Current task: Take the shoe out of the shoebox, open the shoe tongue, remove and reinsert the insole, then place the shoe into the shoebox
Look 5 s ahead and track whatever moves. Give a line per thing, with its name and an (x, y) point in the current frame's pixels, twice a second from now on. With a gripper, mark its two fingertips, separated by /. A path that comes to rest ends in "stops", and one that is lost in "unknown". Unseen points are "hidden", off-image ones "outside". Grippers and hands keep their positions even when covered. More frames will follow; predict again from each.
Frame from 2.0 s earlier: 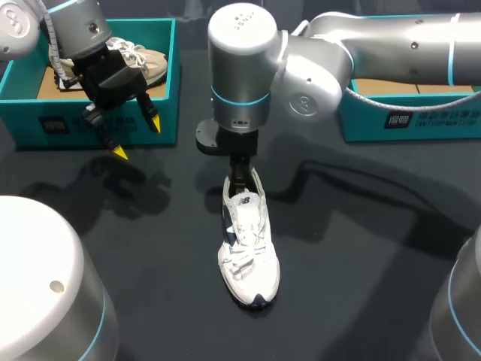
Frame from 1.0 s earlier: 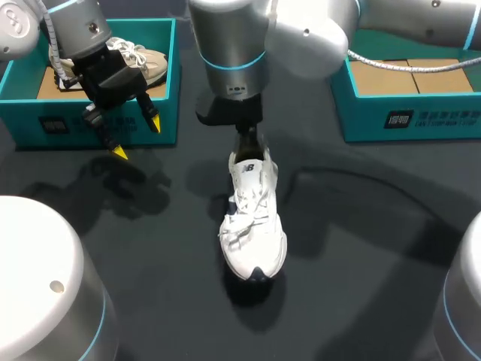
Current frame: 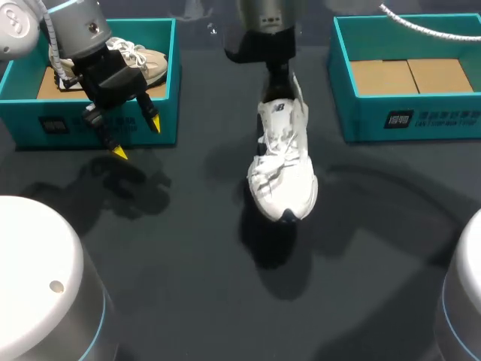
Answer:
white sneaker: (283, 153) (322, 93) (341, 79) (408, 49) (431, 48) (446, 47) (435, 42) (432, 36) (430, 40) (429, 49) (429, 54)
robot's right gripper: (281, 88)/(281, 83) (319, 37)/(319, 31) (339, 24)/(339, 18) outside outside (474, 7)/(477, 2) (479, 6)/outside outside outside outside outside

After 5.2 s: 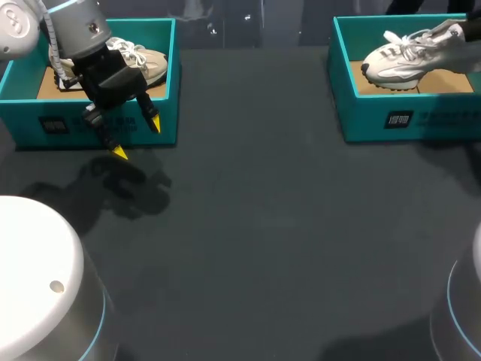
white sneaker: (430, 56) (428, 68) (426, 76) (423, 85) (421, 91) stops
robot's right gripper: outside outside outside outside outside (479, 94)/outside (478, 97)/outside (473, 98)/outside (469, 98)/outside (460, 89)/outside (459, 68)/outside

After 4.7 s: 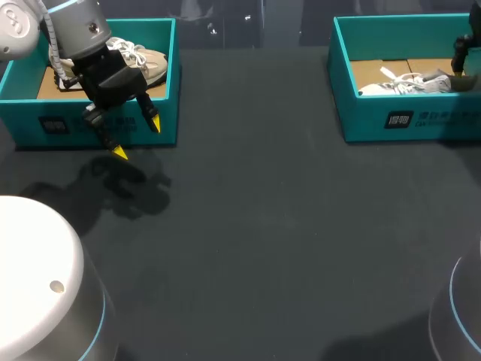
robot's left gripper: (154, 134)/(126, 159) (154, 134)/(125, 159) (154, 134)/(125, 159) (145, 123)/(114, 147) (109, 81)/(71, 97) (102, 72)/(62, 83) (88, 64)/(47, 70) (77, 35)/(39, 40) (73, 30)/(36, 33) (70, 37)/(35, 39) (69, 41)/(34, 42)
robot's right gripper: (459, 80)/outside (457, 61)/outside stops

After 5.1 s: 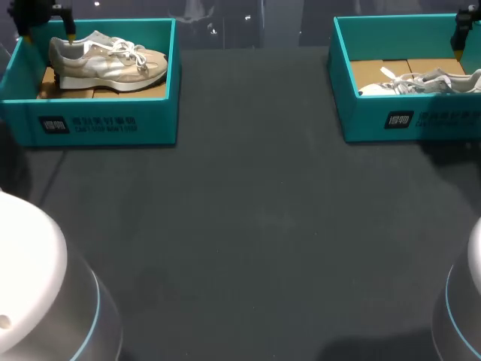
beige sneaker: (107, 64) (107, 64) (107, 64) (106, 63) (104, 60) (103, 56) (96, 38) (92, 16) (93, 9) (105, 21) (117, 34)
robot's left gripper: (68, 43)/(33, 43) (72, 55)/(38, 55) (71, 61)/(41, 60) (70, 64)/(44, 64) (57, 66)/(50, 65) (52, 62)/(46, 62) (45, 44)/(39, 44) (39, 23)/(32, 23) (37, 16)/(31, 16) (37, 17)/(30, 16) (48, 39)/(40, 38)

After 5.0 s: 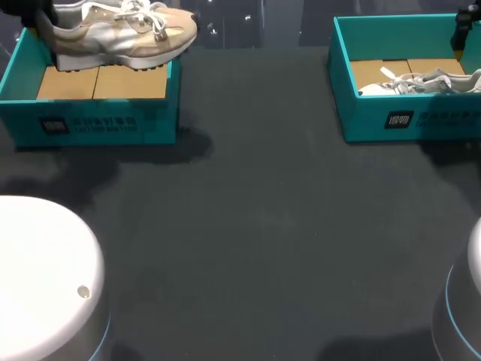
beige sneaker: (117, 34) (141, 84) (169, 141) (196, 175) (221, 194) (243, 208) (258, 222) (261, 230) stops
robot's left gripper: (48, 39)/(40, 38) (67, 88)/(58, 87) (88, 138)/(80, 136) (115, 163)/(107, 161) (142, 183)/(134, 181) (166, 193)/(159, 192) (186, 212)/(179, 210) (191, 219)/(184, 218) (203, 220)/(177, 216) (199, 198)/(154, 200) (164, 179)/(119, 193)

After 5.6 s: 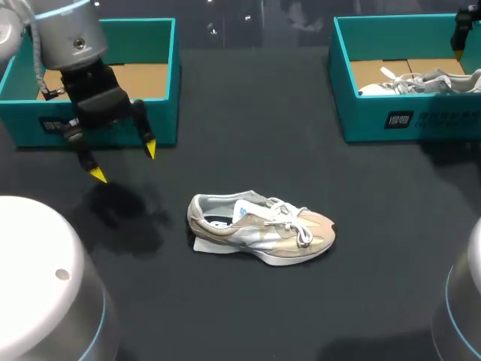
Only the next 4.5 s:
robot's left gripper: (147, 159)/(106, 181) (127, 156)/(96, 186) (139, 177)/(124, 208) (137, 185)/(131, 218) (135, 199)/(129, 235) (142, 200)/(136, 234) (154, 199)/(150, 232) (169, 202)/(166, 235) (185, 205)/(180, 237) (195, 208)/(190, 240)

